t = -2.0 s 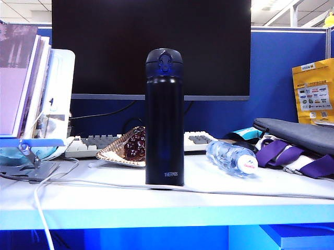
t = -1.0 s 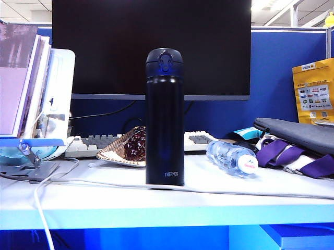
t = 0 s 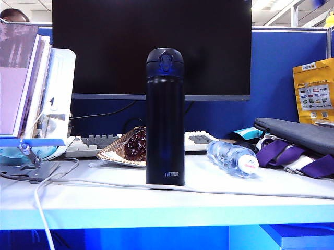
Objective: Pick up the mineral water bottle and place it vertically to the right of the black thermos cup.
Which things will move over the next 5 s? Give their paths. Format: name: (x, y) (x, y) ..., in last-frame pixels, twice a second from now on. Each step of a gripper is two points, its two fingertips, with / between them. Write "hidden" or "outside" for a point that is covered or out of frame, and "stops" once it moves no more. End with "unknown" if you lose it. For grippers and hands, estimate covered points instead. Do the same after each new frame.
robot's right gripper: outside (240, 78)/(274, 92) (235, 118)/(270, 125) (227, 148)/(262, 153) (224, 157)/(258, 161) (226, 166)/(259, 169) (225, 168)/(251, 169) (218, 130)/(249, 130) (220, 142)/(252, 143) (216, 147)/(249, 151) (218, 160)/(252, 163)

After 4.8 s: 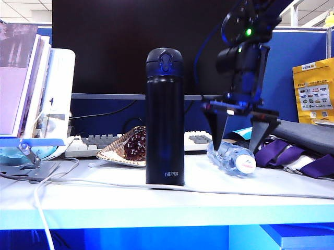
clear mineral water bottle: (231, 158) (232, 158) (236, 156) (244, 107) (257, 44) (262, 13) (260, 4) (258, 1) hidden hidden hidden
robot's right gripper: (217, 151)/(250, 155) (233, 166)/(249, 166) (238, 165)/(253, 165) (246, 119)/(260, 120) (260, 47)/(274, 48) (267, 13)/(283, 18) outside/(283, 3) outside outside outside outside

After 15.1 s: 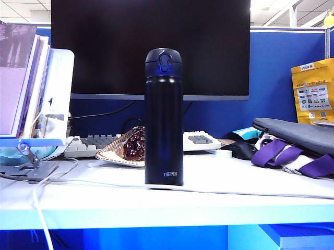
clear mineral water bottle: hidden hidden (254, 14) (228, 60) (218, 98) (211, 114) (207, 125) (202, 132) stops
robot's right gripper: outside outside outside (199, 30)/(213, 37) (195, 63)/(210, 69) (186, 87)/(202, 92) (185, 94)/(203, 100) (182, 66)/(208, 78) (203, 1)/(218, 11) outside outside

